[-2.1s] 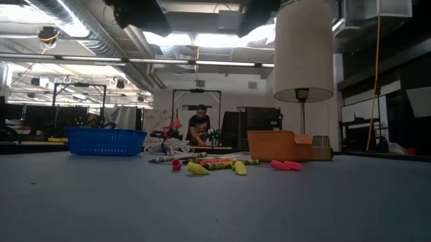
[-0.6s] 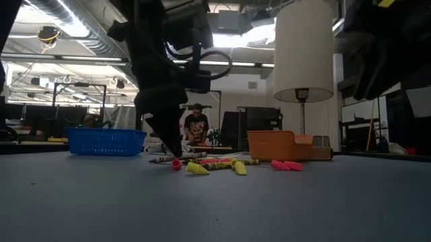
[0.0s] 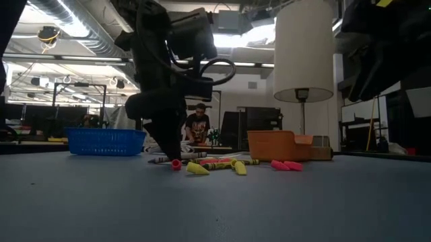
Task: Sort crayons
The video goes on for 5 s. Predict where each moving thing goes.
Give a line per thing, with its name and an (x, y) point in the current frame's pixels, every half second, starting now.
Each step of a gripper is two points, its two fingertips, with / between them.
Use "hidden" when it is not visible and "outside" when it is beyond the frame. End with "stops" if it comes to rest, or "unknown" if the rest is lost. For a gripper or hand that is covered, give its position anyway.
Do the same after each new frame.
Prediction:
gray crayon: (178, 158) (190, 147) (203, 136) (237, 123) (271, 110) hidden hidden hidden hidden hidden hidden
orange basket: (279, 146) (279, 146) (279, 146) (279, 146) (279, 146) (279, 146) (279, 146) (279, 146) (279, 146) (276, 141) (272, 140)
robot's left gripper: (178, 163)/(177, 164) (177, 163)/(177, 163) (202, 139)/(202, 139) (270, 91)/(270, 91) (274, 102)/(274, 102) (270, 103)/(273, 101) (267, 93)/(272, 90) (222, 35)/(226, 29) outside outside outside
robot's right gripper: (361, 99)/(352, 100) (359, 97)/(349, 98) (354, 94)/(345, 95) (353, 93)/(345, 95) (349, 90)/(341, 92) (341, 81)/(331, 83) (328, 68)/(318, 70) (286, 69)/(281, 70) (248, 120)/(247, 120) (247, 153)/(245, 150) (250, 160)/(249, 156)

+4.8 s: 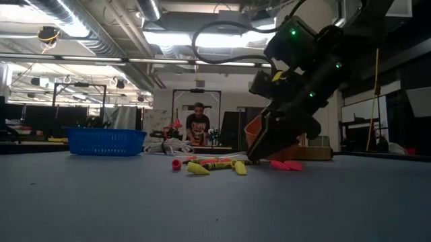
orange basket: (273, 138) (269, 144) (269, 144) (265, 144) (261, 144) (259, 143) stops
robot's right gripper: (249, 159)/(248, 156) (249, 159)/(248, 156) (250, 158)/(248, 156) (258, 165)/(255, 161) (258, 165)/(255, 161) (258, 165)/(257, 163) (257, 163)/(257, 163) (252, 152)/(252, 152) (245, 133)/(245, 133) (252, 134)/(249, 136) (254, 168)/(249, 167)

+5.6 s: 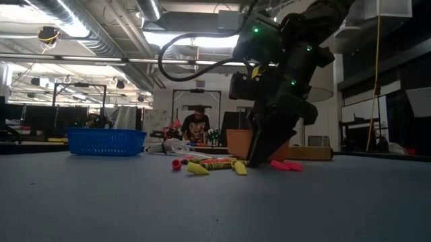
yellow crayon: (233, 163) (227, 158) (199, 123) (156, 83) (129, 86) (117, 89) hidden hidden hidden hidden hidden
robot's left gripper: outside outside outside outside outside outside outside (158, 9)/outside (181, 60)/(183, 53) (210, 97)/(214, 94) (210, 130)/(215, 130)
robot's right gripper: (252, 169)/(249, 167) (250, 168)/(250, 168) (217, 124)/(217, 124) (171, 82)/(171, 83) (141, 95)/(141, 95) (129, 100)/(131, 100) (132, 103)/(139, 103) (181, 52)/(183, 53) (237, 20)/(236, 24) (265, 34)/(259, 39) (279, 77)/(269, 81)

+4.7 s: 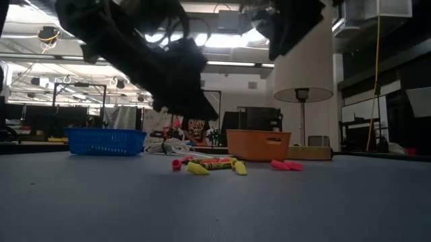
yellow crayon: (205, 161) (205, 161) (204, 161) (203, 161) (202, 161) (195, 143) (151, 116) (123, 111) hidden hidden hidden
robot's left gripper: (212, 118)/(217, 116) (211, 136)/(216, 136) (208, 158)/(213, 158) (206, 166)/(210, 166) (208, 166)/(209, 166) (210, 145)/(210, 145) (176, 108)/(177, 108) (124, 115)/(124, 115) (122, 115)/(123, 118) (122, 115)/(124, 118) (125, 115)/(127, 117)
robot's right gripper: (280, 53)/(271, 58) (281, 87)/(269, 91) (278, 93)/(267, 97) (276, 92)/(265, 96) (270, 89)/(260, 93) (271, 89)/(261, 93) (270, 89)/(260, 93) (269, 88)/(259, 92) (263, 83)/(253, 88) (252, 94)/(243, 97) (247, 116)/(239, 116)

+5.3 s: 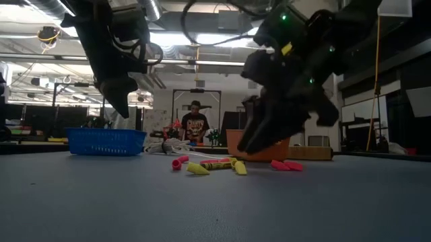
yellow crayon: (222, 165) (222, 165) (221, 165) (218, 162) (209, 149) (177, 103) (158, 81) (150, 69) (150, 69) (150, 69) (149, 73)
orange basket: (258, 145) (261, 142) (264, 140) (267, 143) stops
robot's left gripper: (125, 114)/(127, 117) (126, 114)/(127, 117) (126, 115)/(127, 117) (137, 113)/(139, 114) (163, 99)/(164, 96) (155, 89)/(153, 84) (160, 78)/(158, 72) (161, 79)/(159, 74) (159, 77)/(159, 77) (160, 77)/(159, 77) (162, 80)/(162, 80)
robot's right gripper: (247, 151)/(239, 148) (241, 174)/(235, 170) (243, 179)/(239, 176) (240, 176)/(239, 175) (232, 149)/(231, 148) (202, 105)/(201, 105) (180, 85)/(180, 85) (172, 76)/(172, 76) stops

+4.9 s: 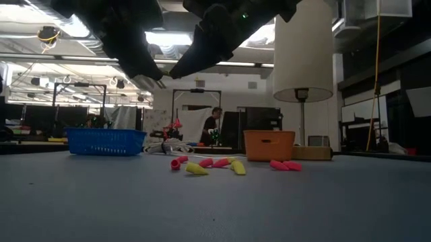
yellow crayon: (150, 69) (144, 90) (137, 110) (114, 120) (114, 120) hidden hidden hidden hidden hidden hidden
robot's left gripper: (161, 77)/(161, 77) (162, 97)/(162, 97) (139, 115)/(139, 115) (112, 121)/(113, 122) (112, 121)/(112, 121) (112, 120)/(114, 122) (113, 120)/(115, 122) (117, 119)/(119, 121) (117, 119)/(119, 121) (135, 107)/(138, 108) (163, 33)/(165, 30)
robot's right gripper: (172, 75)/(173, 76) (216, 45)/(213, 49) (290, 1)/(283, 10) (325, 20)/(317, 28) (344, 57)/(335, 64) (360, 32)/(351, 41) (365, 31)/(356, 40) (354, 54)/(346, 61) (349, 57)/(341, 63) (349, 61)/(341, 67) (349, 61)/(341, 67)

